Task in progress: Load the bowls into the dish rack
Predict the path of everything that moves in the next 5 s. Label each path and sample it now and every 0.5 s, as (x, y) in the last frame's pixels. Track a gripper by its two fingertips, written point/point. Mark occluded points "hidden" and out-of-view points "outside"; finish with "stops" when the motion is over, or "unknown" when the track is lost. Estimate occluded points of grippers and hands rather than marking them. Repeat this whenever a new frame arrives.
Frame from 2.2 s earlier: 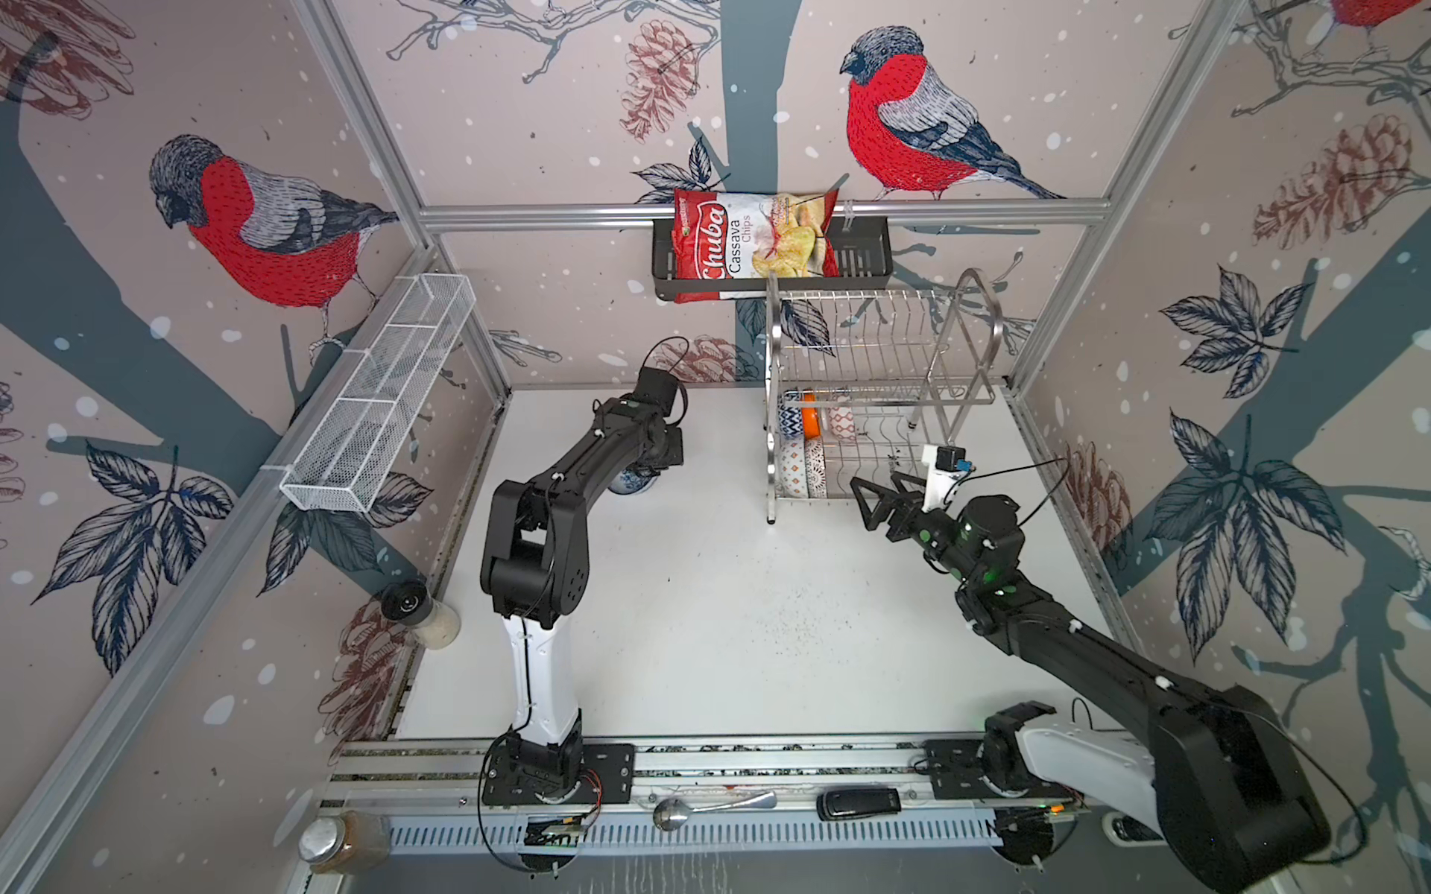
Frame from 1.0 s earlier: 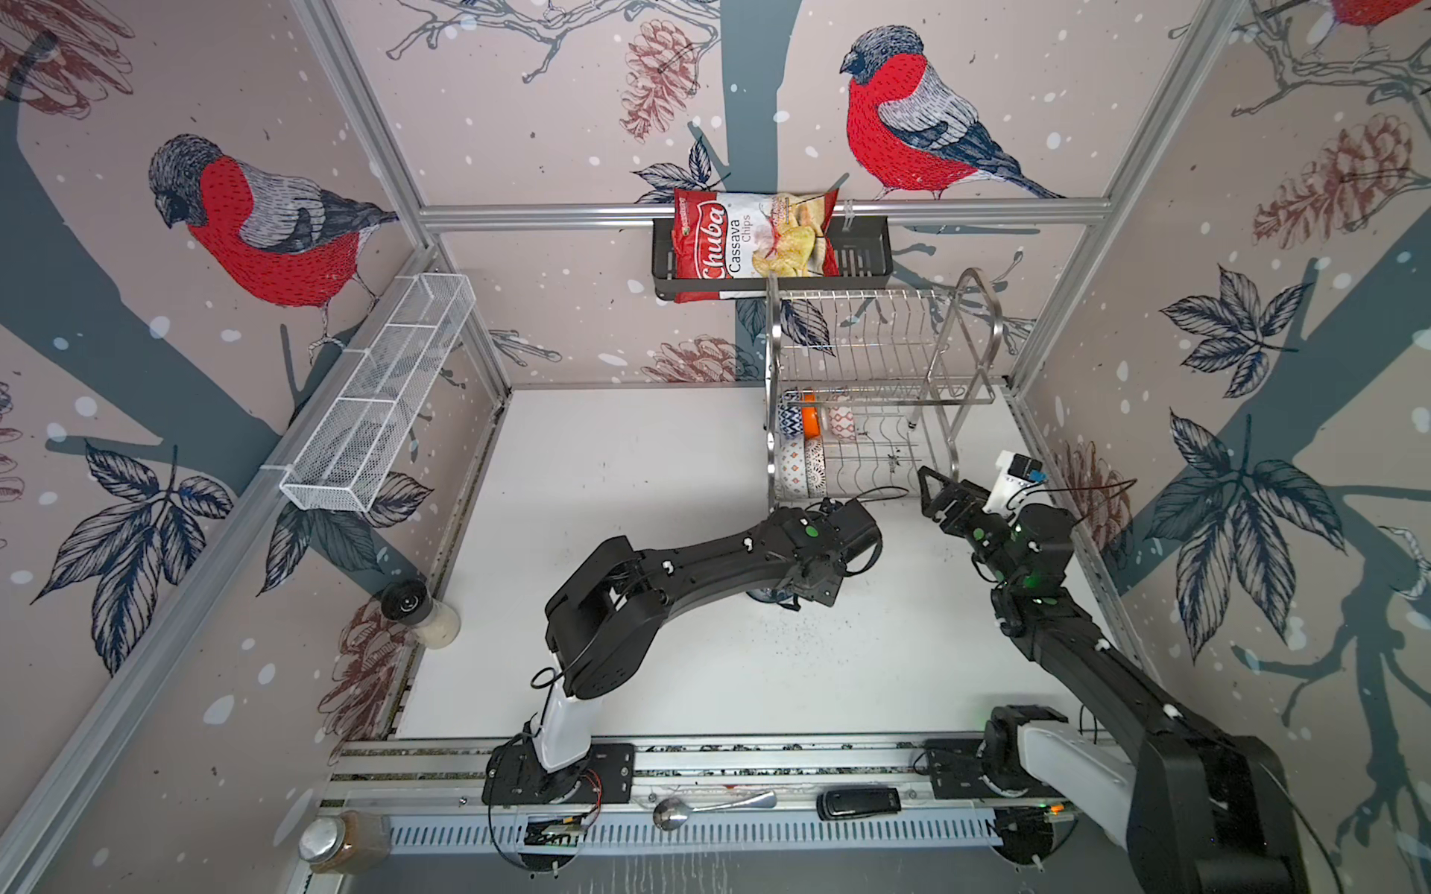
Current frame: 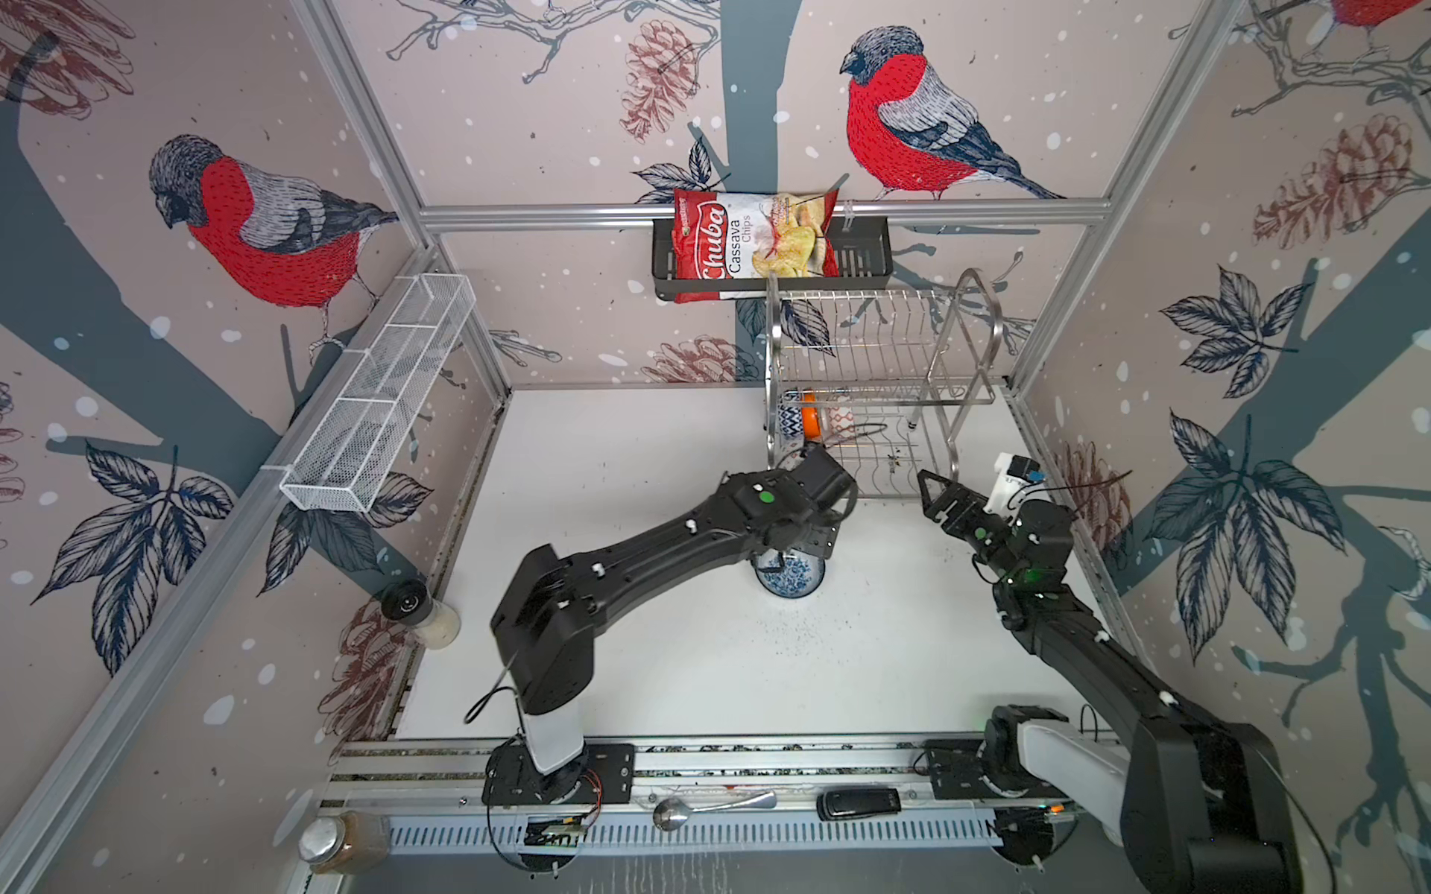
blue and white patterned bowl: (789, 565) (789, 565) hidden hidden hidden (827, 526) (879, 481) (869, 466) (857, 463) (849, 465) (843, 465)
robot's left gripper: (778, 515)/(824, 529) (658, 463)/(704, 450) (646, 487)/(676, 460) (650, 483)/(681, 458) (651, 488)/(684, 463) (660, 486)/(692, 463) (701, 492)/(729, 473) stops
robot's right gripper: (920, 473)/(955, 489) (810, 496)/(857, 497) (739, 546)/(776, 538) (754, 580)/(775, 573) (762, 570)/(765, 569) (802, 521)/(806, 521) (870, 469)/(872, 470) (863, 456)/(865, 457) (850, 456)/(851, 457) (843, 456)/(844, 456) (838, 454)/(839, 455)

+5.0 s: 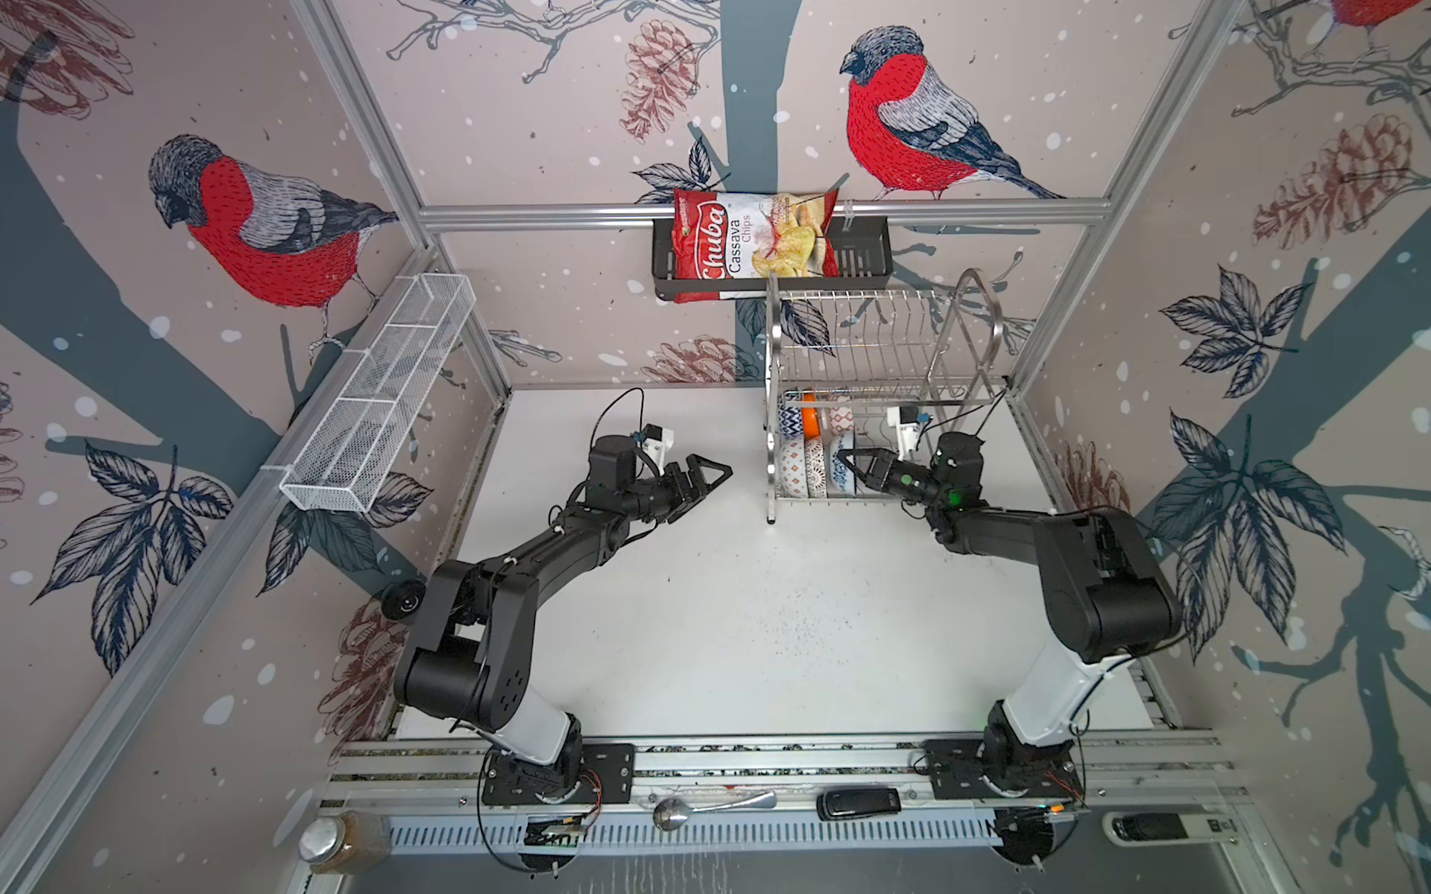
robot's left gripper: (705, 493)/(731, 472) (705, 493)/(731, 471) (705, 493)/(731, 471) (705, 493)/(731, 472) (705, 493)/(730, 471) (705, 492)/(730, 470) (705, 490)/(730, 469) (703, 490)/(729, 469) (702, 488)/(729, 468) (692, 473)/(722, 457) (620, 437)/(665, 431)
robot's right gripper: (838, 454)/(839, 455) (837, 455)/(838, 456) (844, 457)/(845, 458) (843, 458)/(844, 458) (842, 463)/(845, 464) (844, 462)/(849, 464) (847, 461)/(854, 463) (856, 460)/(866, 464) (876, 462)/(891, 466) (941, 465)/(977, 481) (1021, 499)/(1061, 539)

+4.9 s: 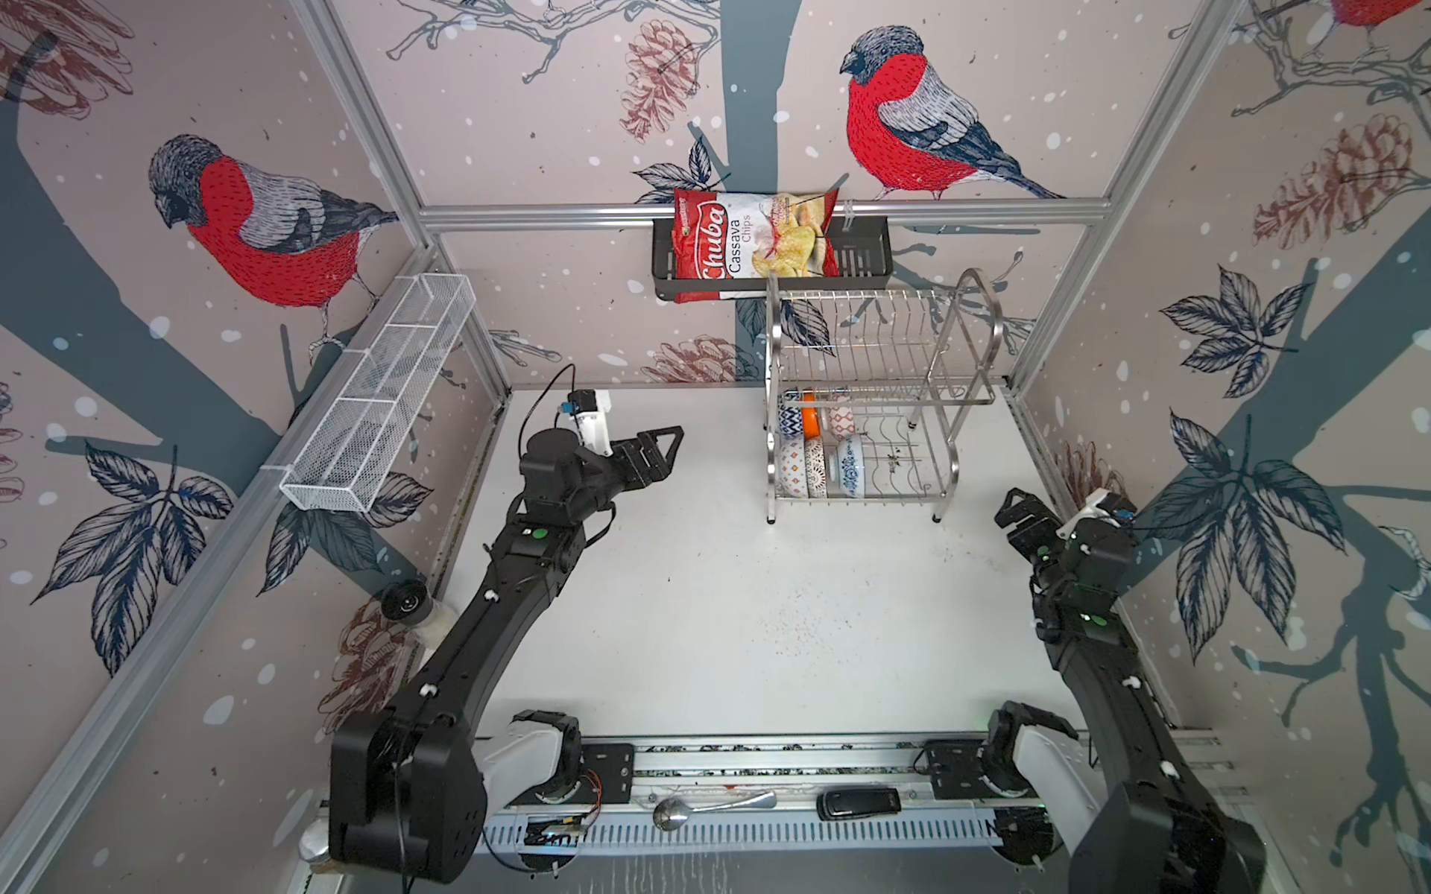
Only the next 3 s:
robot's left gripper: (642, 441)/(681, 431) (523, 493)/(583, 476) (535, 512)/(591, 498) (549, 524)/(606, 517) (540, 508)/(596, 496) (539, 511)/(595, 498) unknown
robot's right gripper: (1013, 492)/(1053, 530) (1012, 510)/(1060, 546) (967, 500)/(1024, 522) (959, 507)/(1018, 525) (971, 491)/(1027, 513) (968, 492)/(1025, 513) unknown

